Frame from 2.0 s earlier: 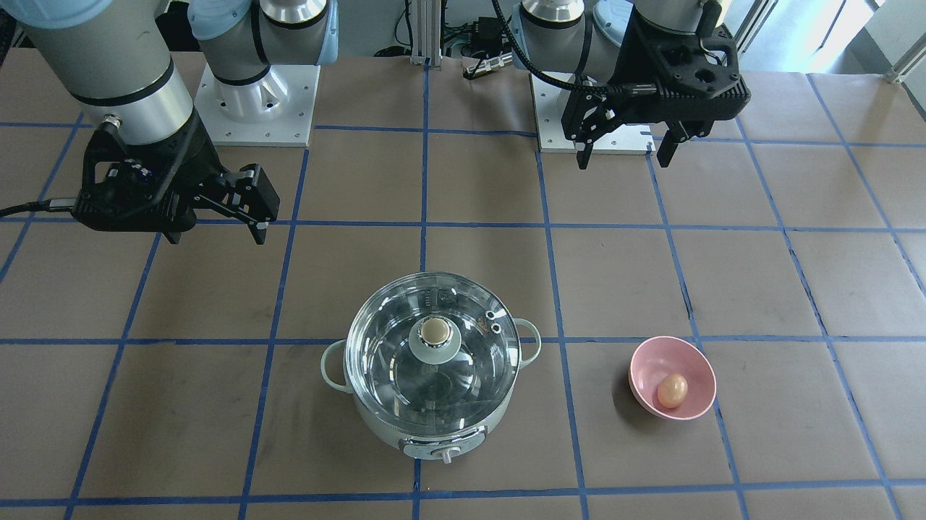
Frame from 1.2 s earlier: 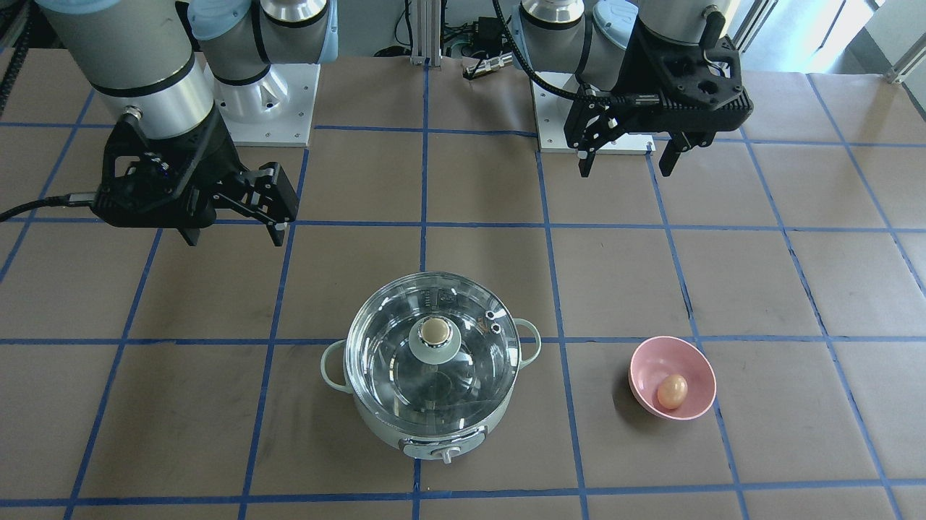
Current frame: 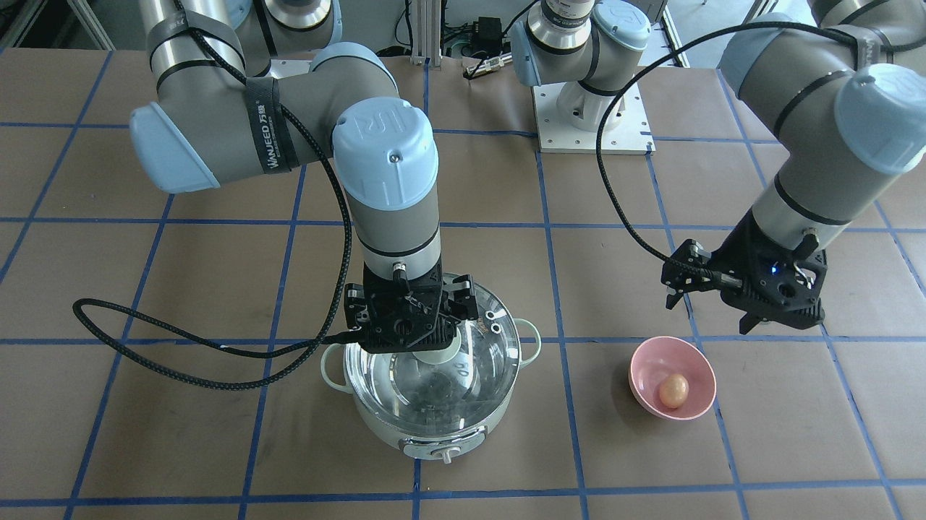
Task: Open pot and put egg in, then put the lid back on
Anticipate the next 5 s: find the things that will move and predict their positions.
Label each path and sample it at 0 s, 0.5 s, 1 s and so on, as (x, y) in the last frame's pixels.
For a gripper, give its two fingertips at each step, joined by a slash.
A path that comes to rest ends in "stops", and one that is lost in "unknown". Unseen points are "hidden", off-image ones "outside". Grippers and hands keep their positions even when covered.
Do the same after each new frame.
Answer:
robot's left gripper: (737, 327)/(670, 305) (739, 357)/(678, 344) (728, 371)/(668, 362) (720, 378)/(662, 370) (702, 381)/(652, 374) (692, 381)/(644, 374) (691, 387)/(643, 380) (679, 387)/(647, 383) (675, 388)/(649, 384) (680, 389)/(654, 386) (686, 388)/(659, 386)
robot's right gripper: (450, 334)/(383, 338) (457, 351)/(391, 354) (458, 351)/(399, 355) (446, 350)/(415, 353) (444, 343)/(413, 347) (435, 321)/(406, 326) (424, 330)/(424, 330) (398, 330)/(398, 330) (381, 314)/(379, 315) (406, 299)/(352, 311) (429, 306)/(361, 321)

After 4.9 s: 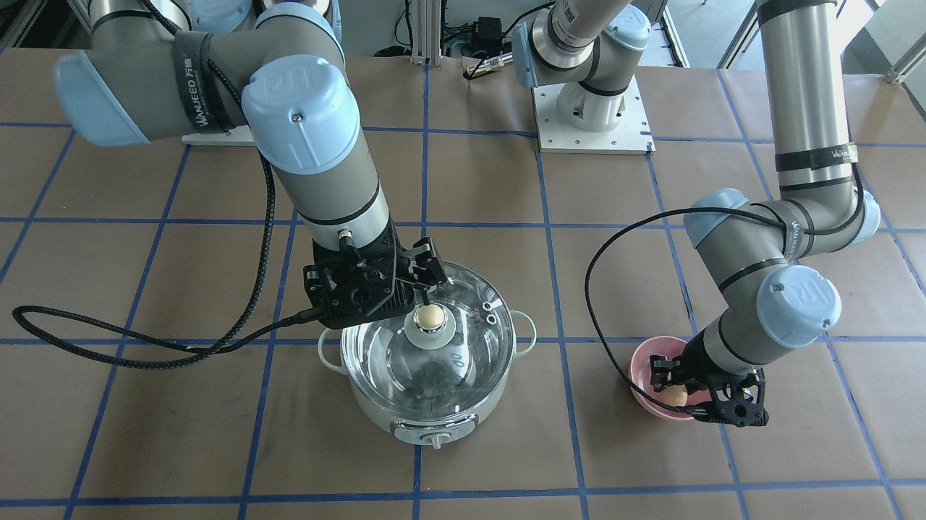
glass lid with knob: (428, 337) (428, 337) (428, 337) (428, 337) (375, 312) (307, 282) (241, 264) (178, 256) (139, 251) (147, 251) (153, 251)
brown egg: (674, 391) (688, 380) (694, 374) (694, 374) (674, 367) (649, 358) (587, 345) (497, 330) (435, 330) (429, 349) (426, 351)
robot's left gripper: (684, 389)/(657, 387) (701, 377)/(672, 376) (704, 372)/(675, 370) (704, 372)/(675, 369) (704, 372)/(675, 369) (684, 363)/(654, 361) (576, 339)/(544, 337) (470, 316)/(439, 312) (453, 341)/(423, 339) (447, 350)/(418, 349) (444, 352)/(415, 351)
robot's right gripper: (424, 303)/(356, 319) (458, 322)/(393, 335) (457, 325)/(394, 336) (452, 323)/(406, 332) (449, 315)/(415, 322) (374, 260)/(336, 267) (216, 236)/(173, 242) (151, 229)/(105, 233) (160, 228)/(116, 232) (165, 228)/(121, 232) (169, 223)/(125, 231)

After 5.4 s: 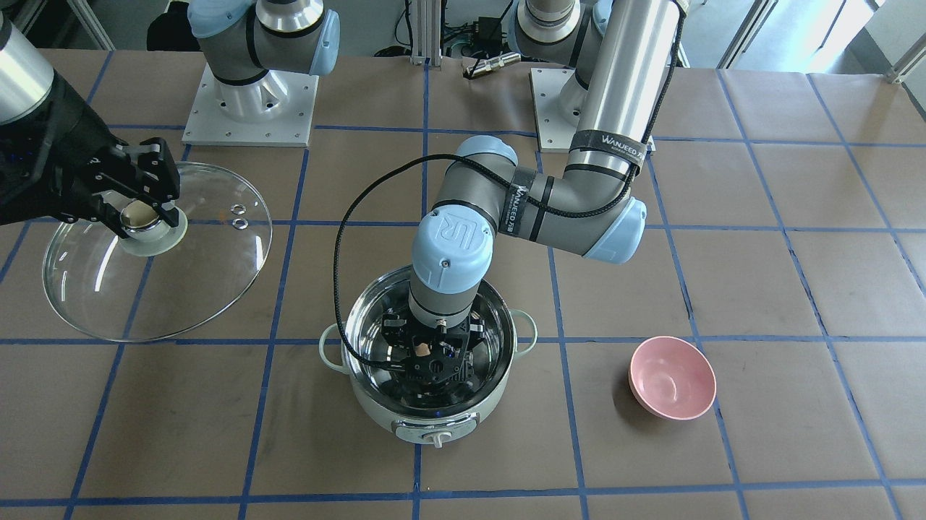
glass lid with knob: (158, 251) (166, 254) (182, 263) (228, 276) (342, 292) (396, 306) (423, 317) (426, 323) (428, 330) stops
brown egg: (424, 352) (429, 365) (439, 362) (445, 357) (435, 359) (434, 358) (435, 357) (434, 359) (433, 360) (428, 361) (414, 359)
robot's left gripper: (445, 352)/(412, 351) (451, 350)/(405, 347) (469, 345)/(409, 339) (551, 272)/(480, 265) (590, 189)/(518, 182) (602, 181)/(530, 174) (609, 180)/(537, 174) (629, 184)/(556, 178) (657, 185)/(583, 181) (665, 187)/(591, 184) (663, 188)/(590, 184)
robot's right gripper: (174, 223)/(130, 232) (181, 225)/(139, 235) (193, 235)/(151, 246) (229, 245)/(188, 257) (352, 261)/(316, 276) (426, 278)/(394, 295) (440, 291)/(410, 309) (443, 302)/(413, 320) (446, 310)/(416, 328) stops

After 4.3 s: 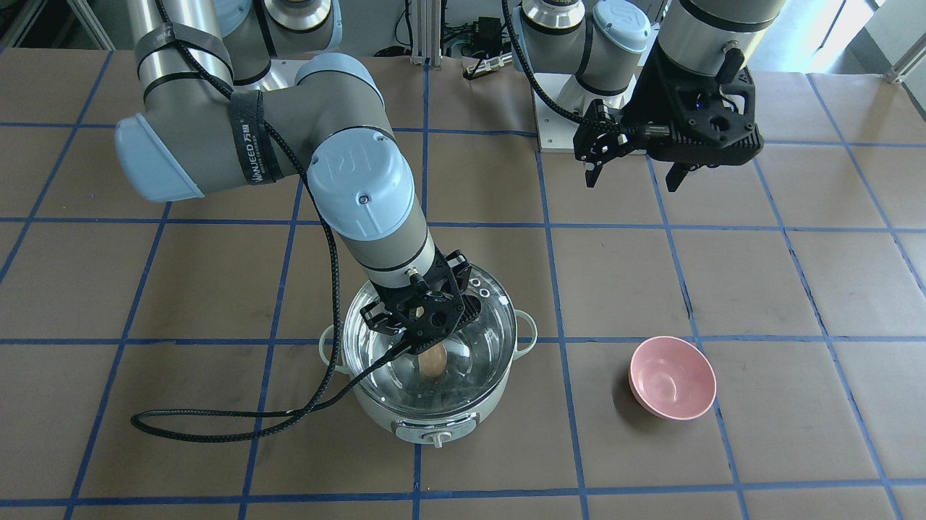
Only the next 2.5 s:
brown egg: (433, 361) (419, 359) (405, 358) (391, 358) (382, 360) (383, 360)
robot's right gripper: (446, 311)/(416, 329) (444, 313)/(415, 331) (443, 314)/(414, 331) (456, 304)/(402, 335) (434, 273)/(374, 303) (282, 267)/(204, 274)

